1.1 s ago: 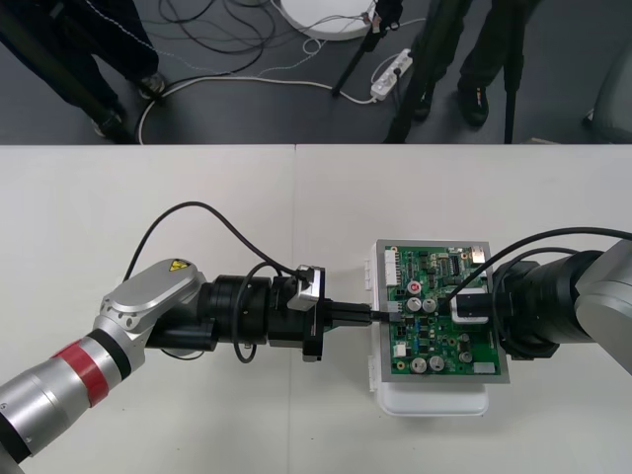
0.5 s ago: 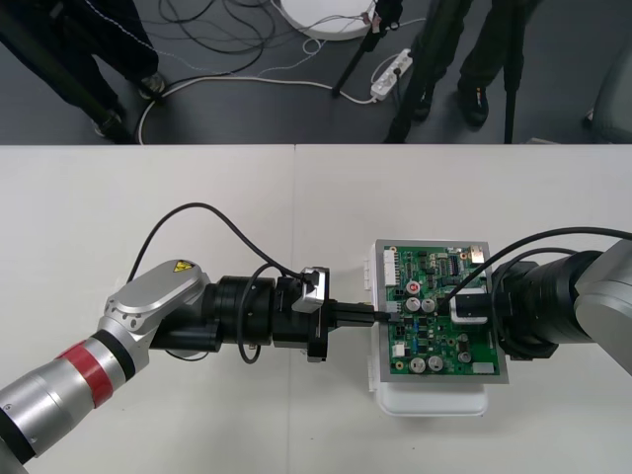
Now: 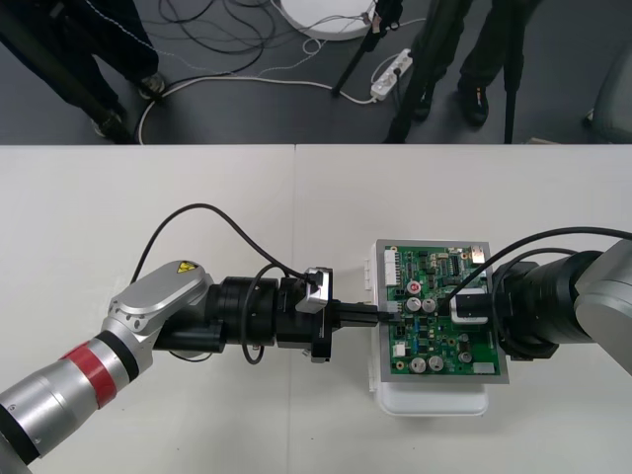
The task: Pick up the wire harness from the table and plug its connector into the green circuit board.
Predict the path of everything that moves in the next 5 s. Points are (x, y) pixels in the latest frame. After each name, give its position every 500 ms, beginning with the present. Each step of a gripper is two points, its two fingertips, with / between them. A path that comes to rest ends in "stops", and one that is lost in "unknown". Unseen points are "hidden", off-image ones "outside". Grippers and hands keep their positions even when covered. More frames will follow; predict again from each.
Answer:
robot's left gripper: (371, 324)/(371, 322) (371, 325)/(371, 321) (360, 348)/(359, 288) (333, 350)/(332, 288) (234, 359)/(241, 297) (134, 377)/(159, 305) (64, 369)/(103, 285) (30, 361)/(79, 274) stops
robot's right gripper: (495, 341)/(488, 280) (495, 340)/(488, 279) (505, 340)/(498, 278) (542, 323)/(532, 260) (553, 295)/(541, 227) (595, 282)/(581, 201) (616, 305)/(601, 216) (621, 328)/(604, 236) (628, 338)/(609, 242) stops

